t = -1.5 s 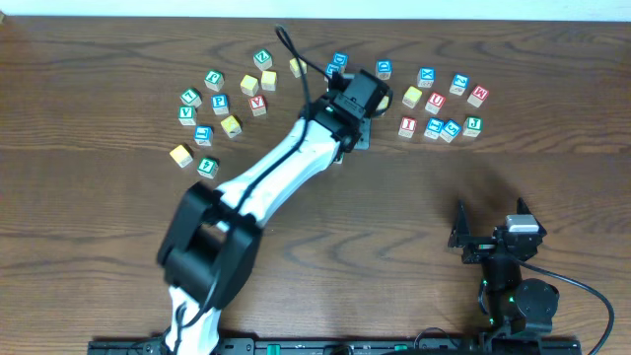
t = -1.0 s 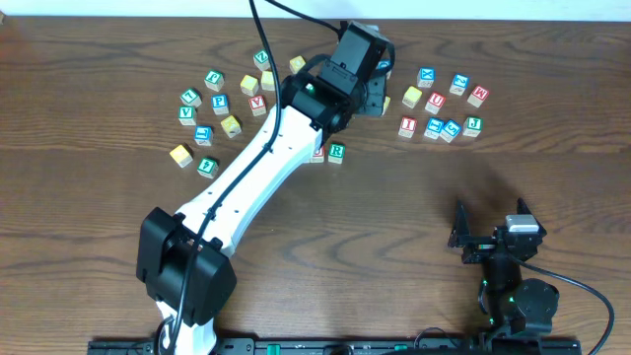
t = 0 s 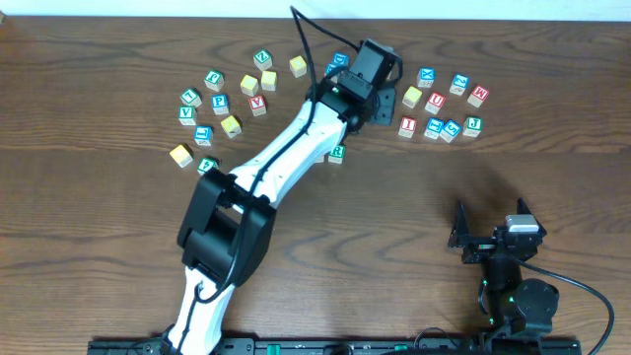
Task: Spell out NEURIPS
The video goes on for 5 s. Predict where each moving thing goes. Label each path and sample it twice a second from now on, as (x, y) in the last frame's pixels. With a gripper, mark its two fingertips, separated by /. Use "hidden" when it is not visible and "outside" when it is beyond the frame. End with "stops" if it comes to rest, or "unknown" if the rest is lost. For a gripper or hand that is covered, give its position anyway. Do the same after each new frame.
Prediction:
red I block: (407, 127) hidden hidden hidden hidden hidden hidden hidden hidden hidden (354, 150)
left gripper: (359, 110)/(386, 115) (372, 119)/(399, 125) (385, 127)/(411, 135) (392, 129)/(416, 137) (393, 126)/(416, 135) (395, 127)/(411, 134) (382, 137)/(398, 143) (362, 151)/(378, 156) (348, 150)/(365, 154) (344, 148)/(368, 153) (337, 133)/(364, 136)

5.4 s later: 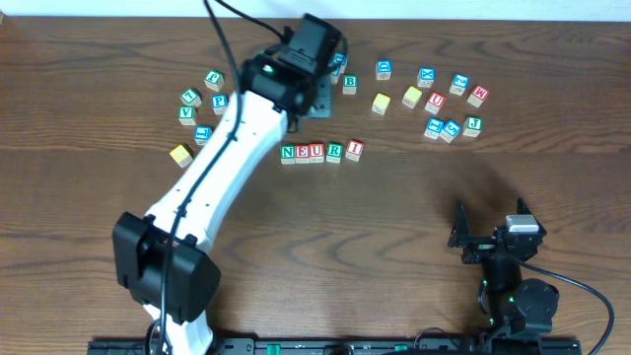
left gripper: (294, 106)/(323, 106) (235, 88)/(264, 84) (211, 84)/(238, 78) (208, 88)/(235, 83) (208, 95)/(232, 91) (211, 106)/(230, 103) (212, 101)/(230, 98) (254, 99)/(271, 98) (328, 120)/(345, 122) (364, 141)/(380, 144) (365, 148)/(381, 151)

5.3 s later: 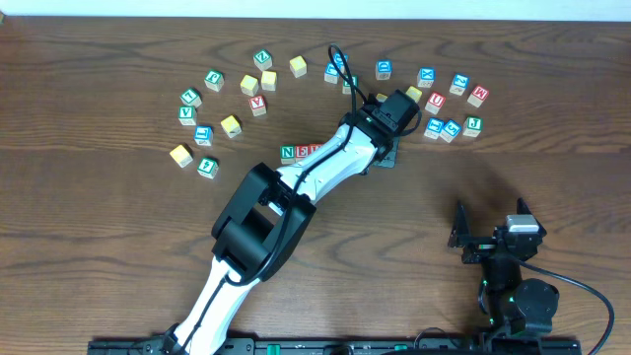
left gripper: (363, 151)/(379, 154) (362, 151)/(378, 154) (359, 150)/(382, 154) (356, 111)/(381, 115) (354, 73)/(381, 77) (361, 79)/(386, 85) (366, 91)/(388, 97) (371, 98)/(390, 104) (380, 104)/(395, 109) (385, 107)/(397, 112) (384, 109)/(396, 114)

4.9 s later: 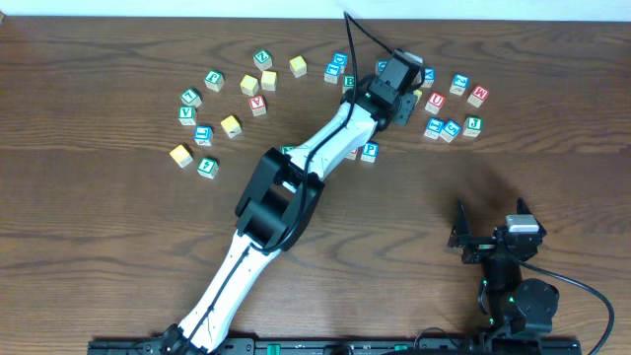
left gripper: (385, 108)/(397, 113) (379, 111)/(391, 115) (369, 111)/(383, 115) (356, 109)/(376, 113) (347, 109)/(370, 113) (346, 113)/(369, 117) (345, 114)/(369, 119) (349, 116)/(365, 120) (354, 110)/(369, 114) (383, 137)/(399, 141) (383, 142)/(399, 146)

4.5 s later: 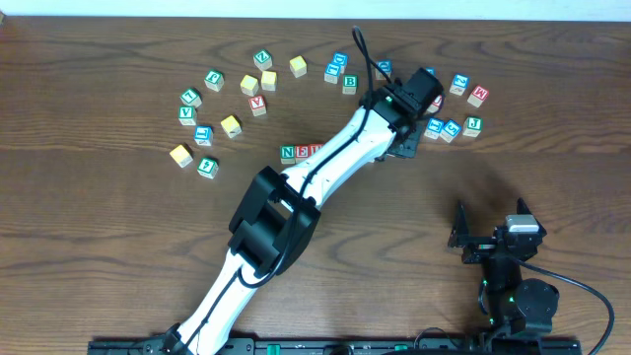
left gripper: (385, 139)/(401, 143) (383, 142)/(399, 146) (380, 145)/(396, 149) (376, 147)/(392, 151) (374, 147)/(390, 151) (366, 129)/(387, 133) (333, 93)/(360, 95) (273, 70)/(303, 66) (237, 67)/(266, 61) (220, 65)/(250, 58) (204, 63)/(235, 55)
right gripper: (460, 200)/(521, 198) (460, 200)/(521, 198) (460, 200)/(521, 198) (460, 200)/(521, 198) (460, 200)/(521, 198) (460, 200)/(521, 198) (460, 200)/(521, 198) (460, 200)/(521, 198) (460, 200)/(521, 198) (449, 170)/(490, 167) (438, 140)/(459, 136)

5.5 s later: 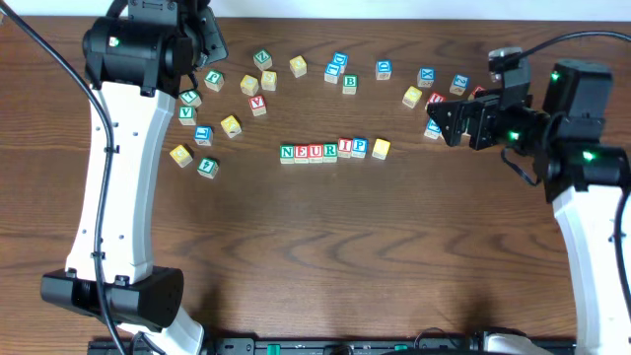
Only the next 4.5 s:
left gripper: (187, 61)/(219, 51) (187, 61)/(219, 51) (188, 63)/(219, 53) (189, 69)/(221, 59) (189, 69)/(221, 60) (190, 71)/(221, 61) (192, 77)/(222, 67) (195, 86)/(225, 76) stops
right gripper: (427, 110)/(428, 106) (409, 122)/(409, 117) (406, 142)/(406, 137) (391, 149)/(391, 144) (381, 146)/(381, 142) (370, 125)/(370, 120) (353, 120)/(353, 115) (334, 138)/(334, 133) (335, 141)/(335, 136) (336, 145)/(336, 140)

